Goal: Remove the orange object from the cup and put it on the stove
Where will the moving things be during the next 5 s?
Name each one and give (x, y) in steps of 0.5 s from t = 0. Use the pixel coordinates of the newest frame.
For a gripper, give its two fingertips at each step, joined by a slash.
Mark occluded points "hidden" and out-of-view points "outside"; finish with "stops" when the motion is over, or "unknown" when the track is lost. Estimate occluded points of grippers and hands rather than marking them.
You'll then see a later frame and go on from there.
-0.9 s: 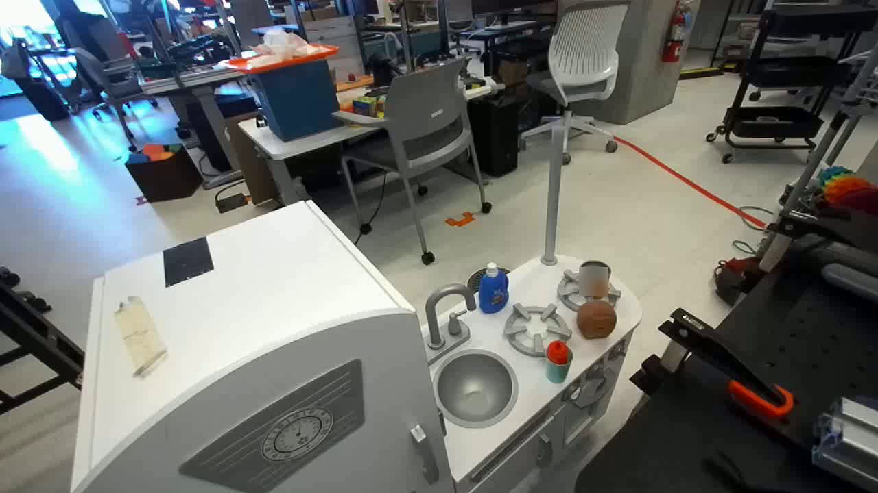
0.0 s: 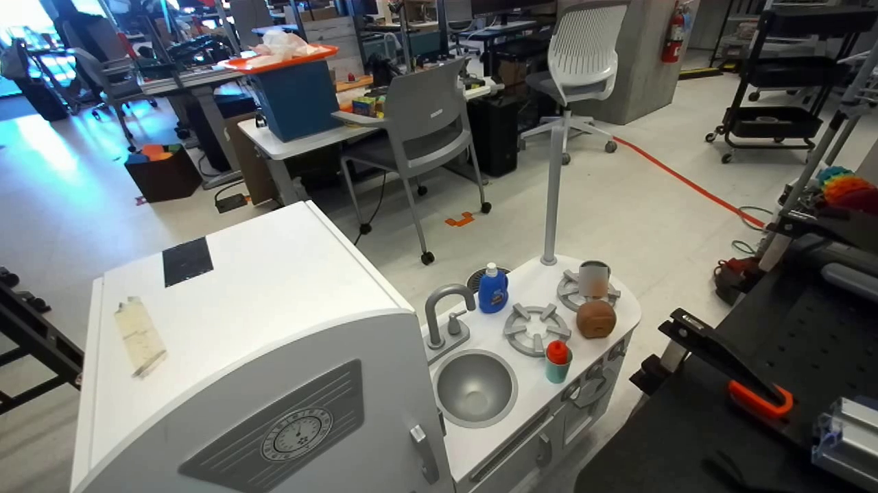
gripper: outside outside (769, 156)/(712, 186) (681, 242)/(638, 271) (630, 301)/(594, 331) (614, 309)/(583, 342) (603, 314)/(573, 348) (595, 322)/(566, 356) (585, 334)/(557, 371) (574, 339)/(555, 365) (567, 341)/(556, 355)

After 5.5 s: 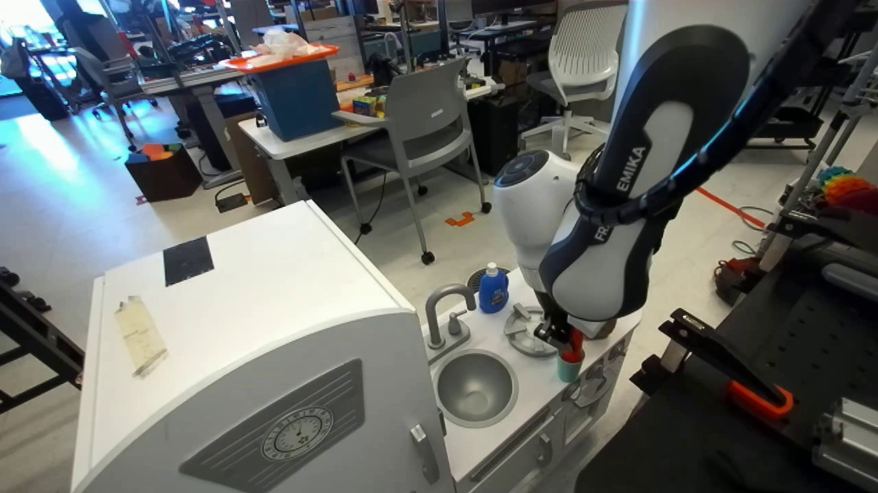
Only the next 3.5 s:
orange toy bottle: (572, 351) (563, 316) (553, 285) (546, 288) (546, 308) (536, 313) stops
gripper: (582, 333)/(571, 348) (583, 299)/(570, 314) (566, 268)/(553, 280) (558, 274)/(544, 285) (556, 294)/(543, 305) (543, 299)/(530, 309) (546, 300)/(528, 314) (569, 300)/(536, 328)

